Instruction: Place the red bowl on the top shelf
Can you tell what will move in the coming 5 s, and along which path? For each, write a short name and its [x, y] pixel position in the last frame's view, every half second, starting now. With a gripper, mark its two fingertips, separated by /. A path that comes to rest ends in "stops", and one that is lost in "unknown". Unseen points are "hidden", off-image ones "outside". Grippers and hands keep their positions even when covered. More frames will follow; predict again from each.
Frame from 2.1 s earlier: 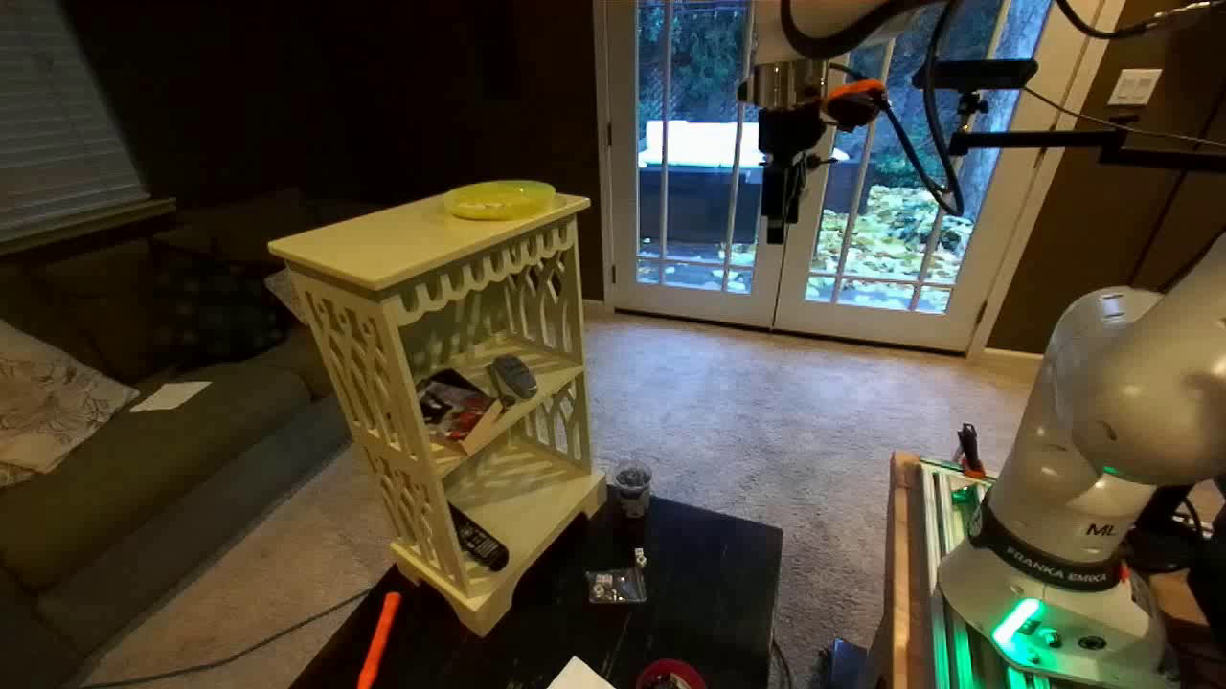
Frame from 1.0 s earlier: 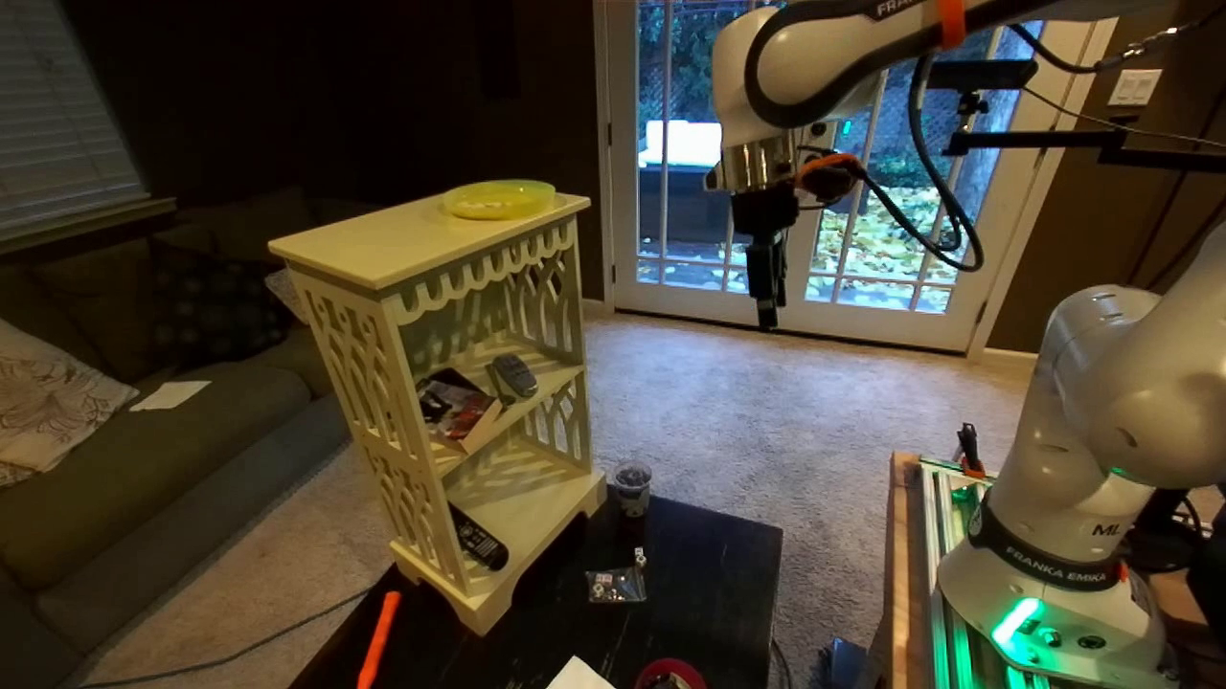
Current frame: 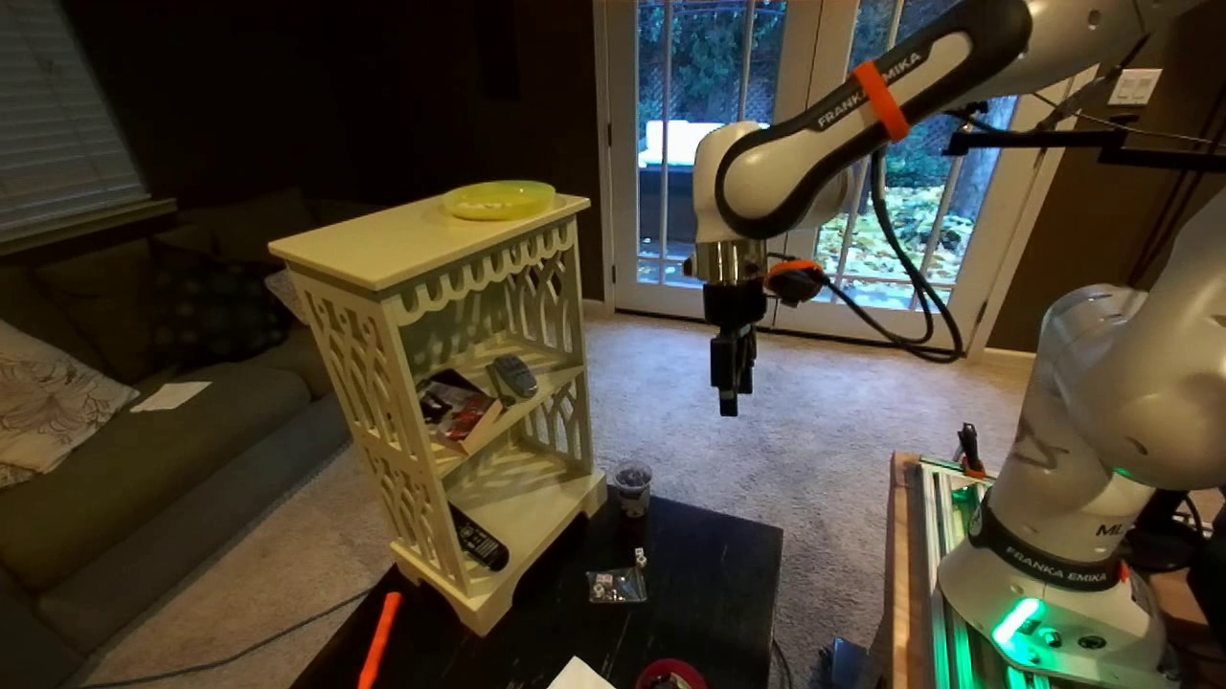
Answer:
gripper: [745, 390]/[731, 411] [767, 501]/[759, 535] [763, 510]/[756, 546] [734, 589]/[728, 633] [733, 634]/[725, 677] [701, 624]/[690, 665] [693, 619]/[676, 658] [701, 638]/[685, 674] [697, 653]/[686, 675] [696, 661]/[688, 677] [688, 672]/[687, 674]

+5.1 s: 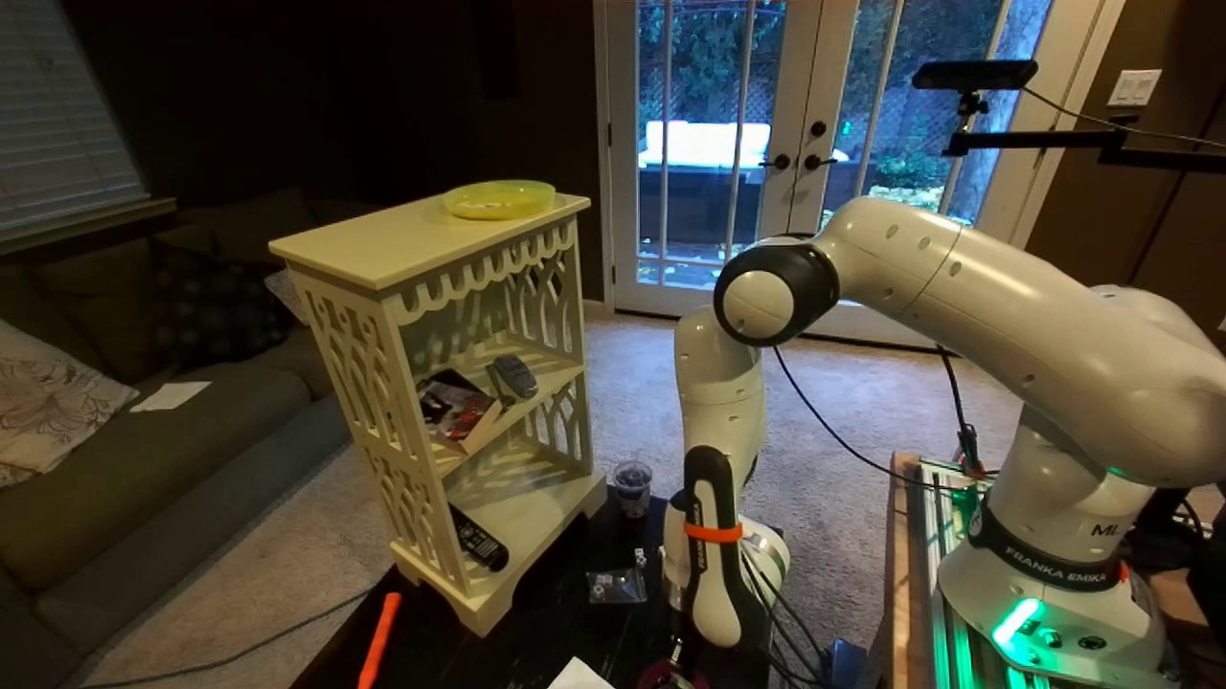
red bowl: [670, 683] [656, 654] [670, 624] [687, 585] [668, 543] [652, 528] [607, 473] [560, 391] [529, 316] [518, 294] [482, 228]
gripper: [689, 672]/[688, 673] [677, 630]/[675, 631] [689, 599]/[688, 600] [717, 562]/[716, 563] [685, 509]/[683, 510] [688, 515]/[687, 516] [630, 459]/[629, 460] [584, 362]/[582, 362] [559, 303]/[558, 303] [549, 285]/[547, 285] [512, 207]/[510, 208]

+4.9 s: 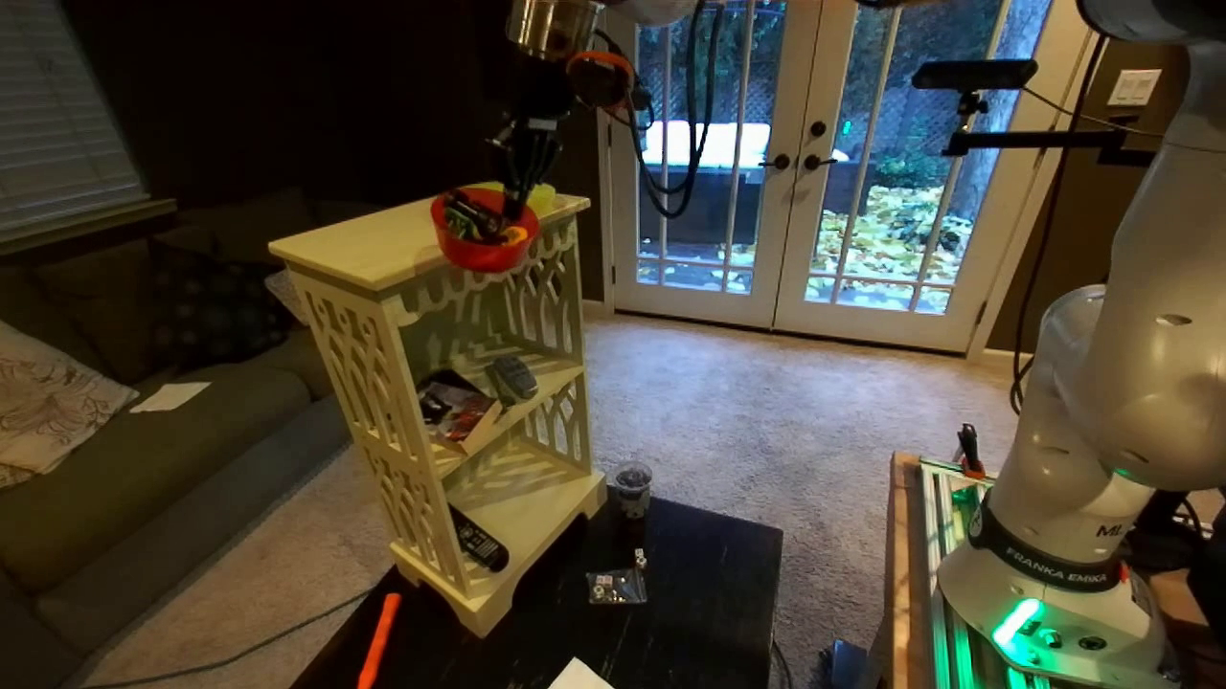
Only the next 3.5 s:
red bowl: [485, 230] [464, 220] [447, 222] [444, 210] [424, 209] [414, 215] [403, 220] [396, 224]
gripper: [515, 215]/[514, 216] [498, 200]/[496, 201] [489, 208]/[487, 208] [496, 192]/[493, 192] [478, 199]/[475, 199] [475, 207]/[472, 207] [441, 205]/[439, 204] [440, 224]/[432, 221]

